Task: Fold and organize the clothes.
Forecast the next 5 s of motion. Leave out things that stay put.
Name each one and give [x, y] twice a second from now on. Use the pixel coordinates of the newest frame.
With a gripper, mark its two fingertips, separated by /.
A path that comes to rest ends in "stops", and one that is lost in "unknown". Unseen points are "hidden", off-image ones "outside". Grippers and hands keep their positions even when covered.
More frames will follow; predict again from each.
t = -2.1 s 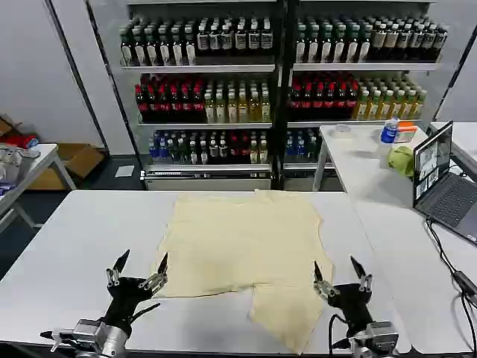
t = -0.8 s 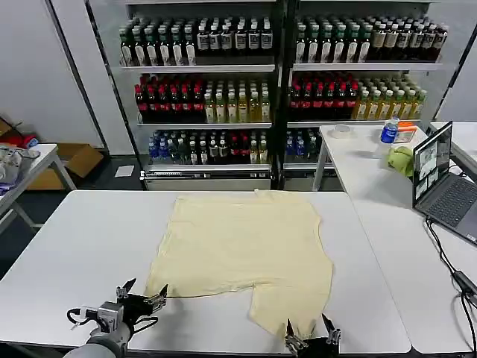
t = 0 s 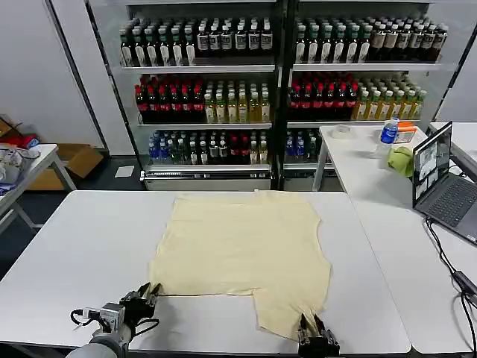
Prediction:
pale yellow T-shirt: [247, 254] [247, 257] [248, 258] [249, 257] [247, 247] [245, 241] stops
robot's left gripper: [155, 287]/[155, 287] [156, 287]/[156, 287] [154, 287]/[154, 287] [154, 282]/[154, 282] [157, 261]/[157, 261] [164, 251]/[164, 251] [157, 248]/[181, 252] [153, 254]/[178, 258] [157, 265]/[172, 267] [165, 268]/[165, 268] [163, 268]/[164, 268]
robot's right gripper: [308, 318]/[308, 318] [311, 311]/[311, 311] [323, 307]/[323, 307] [333, 292]/[333, 292] [328, 264]/[328, 264] [314, 245]/[314, 245] [294, 245]/[319, 238] [300, 245]/[325, 239] [315, 260]/[341, 257] [326, 270]/[326, 270] [321, 273]/[321, 273]

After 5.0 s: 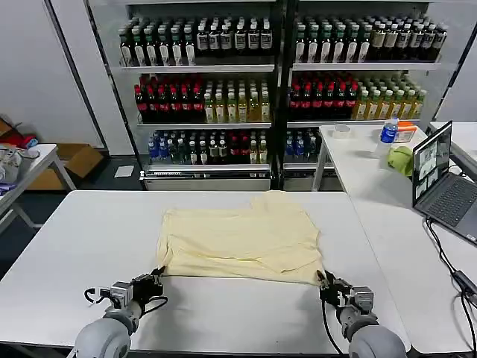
pale yellow T-shirt: [244, 241] [244, 245] [247, 259] [247, 277] [244, 286] [244, 286] stops
robot's left gripper: [163, 268]/[164, 268] [161, 271]/[162, 272] [160, 284]/[161, 284] [152, 305]/[153, 306] [134, 300]/[161, 308] [128, 265]/[155, 270] [140, 241]/[165, 244] [150, 236]/[173, 238] [160, 237]/[170, 238] [164, 241]/[166, 241] [169, 239]/[170, 239]
robot's right gripper: [321, 273]/[321, 273] [325, 276]/[325, 276] [333, 290]/[333, 290] [339, 315]/[339, 315] [329, 308]/[359, 301] [317, 262]/[345, 257] [294, 227]/[317, 225] [283, 227]/[304, 225] [285, 230]/[293, 229] [288, 233]/[288, 233] [286, 229]/[286, 229]

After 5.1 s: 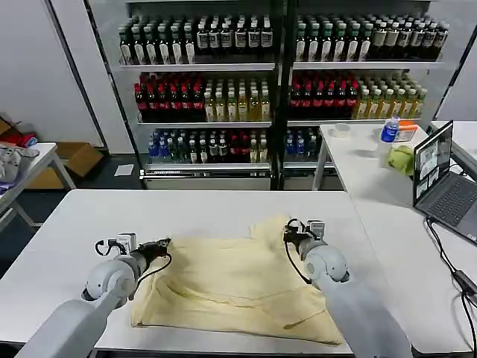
pale yellow T-shirt: [241, 284] [241, 282] [239, 286] [238, 295] [240, 302] [241, 303] [241, 303] [236, 302] [232, 302] [204, 297] [158, 289]
robot's left gripper: [168, 237]/[170, 237] [163, 232]/[165, 232] [161, 238]/[163, 238] [162, 255]/[162, 256] [156, 275]/[157, 275] [145, 277]/[169, 281] [141, 275]/[166, 278] [156, 285]/[157, 285] [158, 290]/[159, 290] [123, 277]/[124, 277] [73, 256]/[74, 256]
robot's right gripper: [287, 227]/[287, 227] [295, 216]/[295, 216] [307, 231]/[307, 231] [314, 256]/[314, 256] [319, 275]/[319, 275] [305, 289]/[332, 285] [310, 288]/[337, 284] [311, 291]/[339, 286] [313, 289]/[342, 285] [314, 285]/[343, 280] [313, 283]/[341, 278]

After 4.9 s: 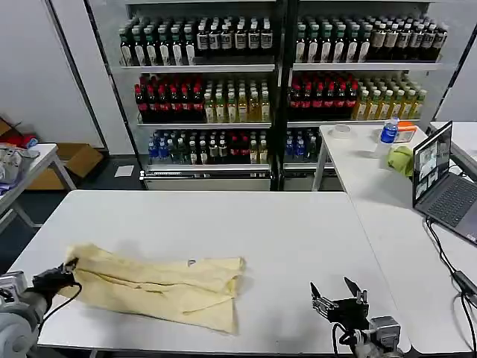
pale yellow T-shirt: [155, 289] [168, 288] [183, 292] [188, 292] [190, 293] [190, 293] [190, 293] [191, 293] [192, 293] [195, 293] [167, 283]
robot's left gripper: [75, 259]/[76, 259] [105, 244]/[106, 243] [148, 251]/[149, 251] [180, 260]/[180, 260] [188, 268]/[208, 259] [180, 264]/[199, 255] [134, 272]/[155, 263] [136, 282]/[155, 272] [152, 282]/[164, 274] [162, 277]/[163, 277] [159, 268]/[160, 267]

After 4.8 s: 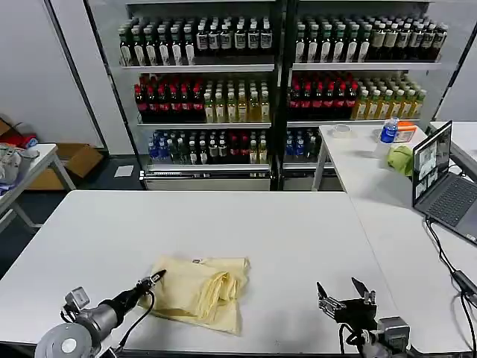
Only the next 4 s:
pale yellow T-shirt: [197, 293] [123, 268] [67, 252] [81, 268] [132, 269] [181, 266] [196, 266] [204, 266] [204, 266]
robot's left gripper: [162, 272]/[162, 271] [131, 258]/[132, 257] [37, 215]/[38, 215] [99, 246]/[100, 246] [169, 255]/[170, 256] [215, 251]/[228, 254] [241, 244]/[265, 246] [181, 228]/[206, 228] [130, 233]/[158, 232]
robot's right gripper: [319, 283]/[349, 278] [319, 280]/[348, 276] [314, 274]/[342, 270] [312, 276]/[341, 272] [314, 278]/[344, 275] [317, 275]/[347, 271] [317, 267]/[347, 262] [315, 245]/[345, 241] [312, 239]/[342, 236]

